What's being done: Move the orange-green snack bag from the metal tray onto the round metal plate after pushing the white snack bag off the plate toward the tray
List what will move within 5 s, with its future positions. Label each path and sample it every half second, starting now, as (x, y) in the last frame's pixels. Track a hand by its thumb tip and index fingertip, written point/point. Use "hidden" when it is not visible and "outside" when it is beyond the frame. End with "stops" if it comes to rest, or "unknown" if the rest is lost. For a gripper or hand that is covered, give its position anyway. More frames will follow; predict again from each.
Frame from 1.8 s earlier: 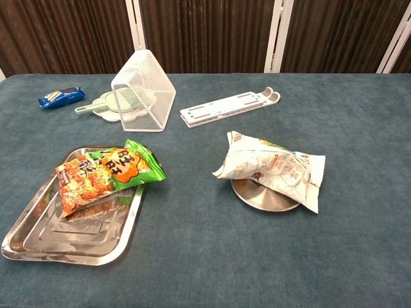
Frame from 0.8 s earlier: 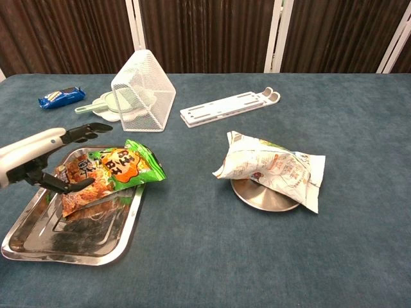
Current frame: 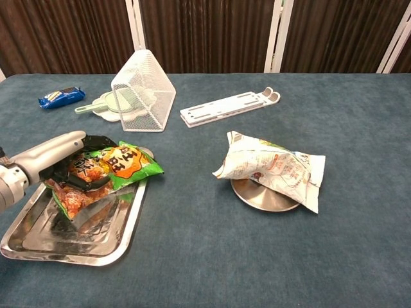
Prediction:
orange-green snack bag: (103, 175) (118, 142) (172, 137) (216, 133) stops
white snack bag: (271, 167) (271, 167) (271, 167) (271, 168) (272, 168) (272, 168) (272, 168) (271, 170) (262, 175) (219, 180) (190, 216)
left robot hand: (109, 178)/(118, 147) (129, 143)/(134, 116) (182, 140)/(193, 111) (224, 133)/(241, 100) (203, 128)/(225, 81) (112, 150)/(137, 99) (0, 157)/(23, 103) outside outside outside outside
right robot hand: outside outside outside outside outside outside (326, 189)/(302, 123) (281, 189)/(269, 141) (257, 182)/(253, 148) (219, 190)/(208, 147) (200, 208)/(178, 154)

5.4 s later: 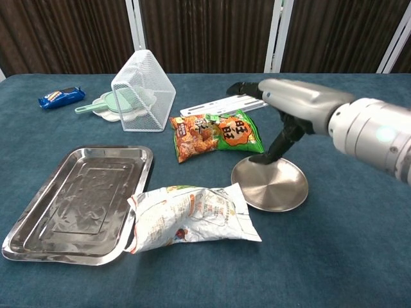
orange-green snack bag: (215, 134) (215, 134) (217, 134) (227, 127) (249, 118) (295, 167) (277, 179) (272, 177) stops
round metal plate: (270, 183) (270, 183) (271, 187) (275, 203) stops
left robot hand: outside outside outside outside outside outside outside outside (19, 210)/(67, 136) (140, 225)/(182, 161) (191, 242)/(230, 178)
right robot hand: (250, 159)/(227, 92) (226, 141)/(211, 88) (211, 149)/(200, 110) (210, 127)/(211, 103) (227, 116)/(231, 89) (269, 164)/(269, 135) (261, 180)/(254, 146) (280, 187)/(252, 123) outside outside outside

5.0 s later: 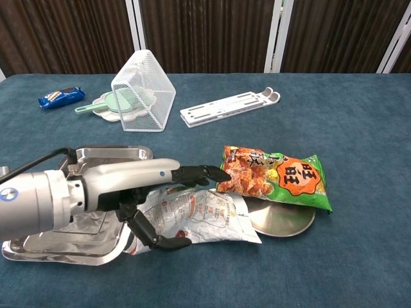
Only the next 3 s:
white snack bag: (191, 216) (184, 218) (156, 221) (131, 175) (85, 169) (84, 176) (84, 176)
left robot hand: (191, 242)/(230, 178) (182, 241)/(215, 190) (179, 219)/(191, 194) (155, 171)/(166, 147) (95, 159)/(112, 126) (79, 160)/(105, 109) outside

